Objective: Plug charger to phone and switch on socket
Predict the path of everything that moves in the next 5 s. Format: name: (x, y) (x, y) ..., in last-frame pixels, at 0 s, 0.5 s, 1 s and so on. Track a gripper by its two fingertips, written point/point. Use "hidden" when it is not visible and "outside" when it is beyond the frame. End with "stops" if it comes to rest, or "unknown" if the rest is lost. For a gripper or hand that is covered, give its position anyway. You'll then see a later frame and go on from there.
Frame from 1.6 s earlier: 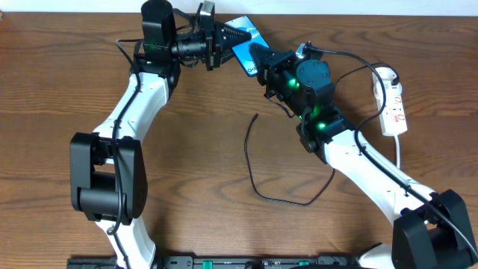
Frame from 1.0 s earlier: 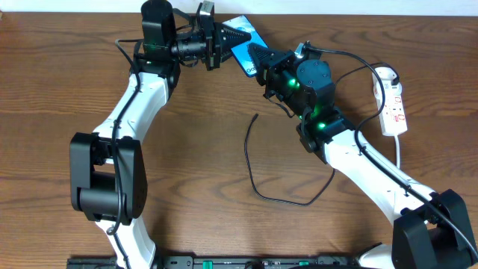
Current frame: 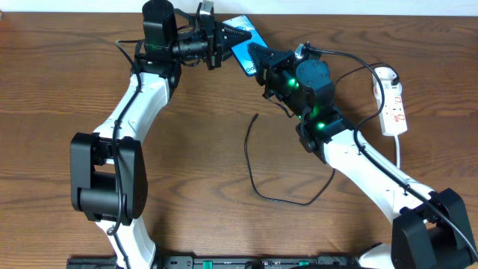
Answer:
blue-screen Galaxy phone: (248, 46) (244, 47) (235, 47) (217, 46) (202, 51) (195, 52) stops
robot's left gripper: (248, 35)/(248, 33) (241, 29)/(241, 27) (239, 27)/(239, 26) (213, 24)/(213, 23) (201, 28)/(201, 27) (195, 29)/(195, 28) stops
robot's right gripper: (247, 51)/(247, 51) (242, 54)/(242, 54) (233, 54)/(235, 68) (238, 56)/(251, 78) (252, 87)/(272, 99) (252, 107)/(266, 112) (246, 102)/(258, 107) (252, 111)/(259, 113) (252, 112)/(259, 114) (252, 119)/(256, 120) (246, 114)/(246, 114)

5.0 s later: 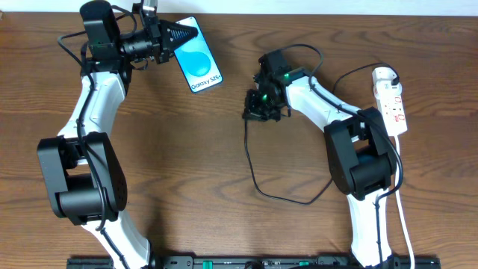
blue-screen Galaxy phone: (196, 55) (199, 53) (202, 51) (206, 49) (213, 46) (217, 44) (217, 44) (217, 46) stops
black charger cable: (310, 143) (309, 141) (307, 139) (306, 137) (304, 135) stops
robot's left gripper: (195, 32)/(195, 31) (196, 33)/(196, 32) (206, 38)/(206, 37) (206, 23)/(206, 23) (217, 21)/(217, 20) (215, 19)/(216, 18) (216, 22)/(216, 21) stops
robot's right gripper: (246, 114)/(246, 114) (243, 106)/(243, 106) (241, 109)/(241, 109) (237, 105)/(237, 105) (236, 100)/(236, 100) (235, 98)/(235, 98) (235, 96)/(235, 96) (234, 97)/(234, 97) stops

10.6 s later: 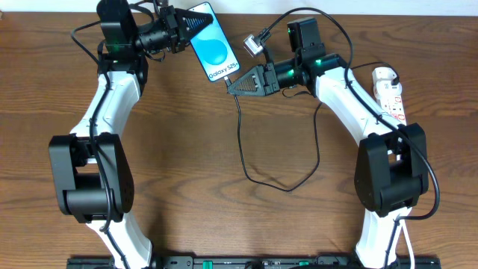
blue-screen Galaxy phone: (211, 42) (211, 42) (210, 43) (202, 46) (203, 47) (203, 47) (203, 48) (204, 48) (204, 49) (203, 43) (202, 37)
black charger cable: (300, 130) (301, 130) (303, 132) (314, 143) (314, 145) (314, 146) (313, 144) (312, 142) (311, 140) (307, 135) (303, 130)
robot's left gripper: (211, 19)/(211, 18) (211, 19)/(211, 18) (211, 20)/(212, 19) (201, 23)/(201, 22) (201, 24)/(201, 24) (201, 24)/(201, 24) (201, 24)/(201, 24) (201, 24)/(201, 24) (203, 26)/(203, 25) (201, 11)/(201, 10) (194, 5)/(194, 4)
robot's right gripper: (228, 91)/(228, 91) (227, 85)/(227, 85) (228, 87)/(228, 87) (250, 106)/(250, 106) (248, 116)/(252, 115) (246, 122)/(255, 121) (248, 130)/(253, 130) (250, 133)/(250, 133) (241, 114)/(241, 114) (237, 104)/(237, 104) (230, 88)/(230, 88)

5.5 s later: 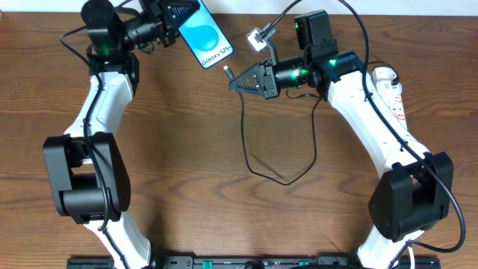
blue-screen Galaxy phone: (202, 31) (204, 32) (207, 33) (209, 33) (209, 32) (209, 33) (211, 34) (213, 34) (216, 49) (216, 65) (213, 83)
black charger cable: (300, 124) (300, 124) (300, 124) (299, 124) (298, 123) (298, 123) (297, 123) (297, 123) (295, 129) (293, 135) (289, 143)
robot's left gripper: (197, 5)/(197, 4) (201, 6)/(201, 5) (203, 6)/(203, 6) (205, 7)/(205, 6) (204, 5)/(204, 5) (206, 8)/(206, 7) (209, 8)/(209, 7) (210, 6)/(210, 6) (222, 26)/(223, 25) (219, 45)/(219, 45) (215, 70)/(215, 69)
robot's right gripper: (229, 88)/(229, 88) (229, 88)/(229, 88) (229, 87)/(229, 87) (229, 87)/(229, 87) (228, 83)/(228, 83) (228, 84)/(228, 84) (228, 85)/(228, 85) (227, 83)/(227, 83) (228, 86)/(233, 85) (237, 83)/(248, 82) (252, 88)/(267, 87)

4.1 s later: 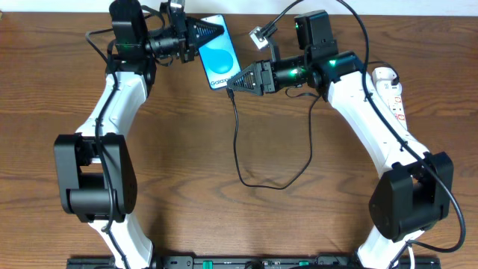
blue-screen Galaxy phone: (217, 52) (216, 68) (212, 86) (208, 102) (207, 112) (213, 120) (214, 127) (215, 128) (216, 128) (219, 128) (220, 128)
black charger cable: (295, 131) (292, 136) (289, 145) (286, 151) (286, 155) (288, 158) (290, 160) stops
robot's left gripper: (221, 30)/(221, 29) (218, 50)/(218, 49) (214, 76)/(214, 75) (211, 85)/(212, 85) (208, 95)/(209, 94) (217, 107)/(218, 107) (218, 111)/(218, 111) (215, 117)/(222, 113) (208, 116)/(218, 111) (199, 114)/(211, 110) (173, 117)/(186, 111)
robot's right gripper: (228, 86)/(235, 83) (239, 84)/(251, 83) (254, 89)/(270, 88) (259, 99)/(277, 98) (261, 104)/(279, 103) stops

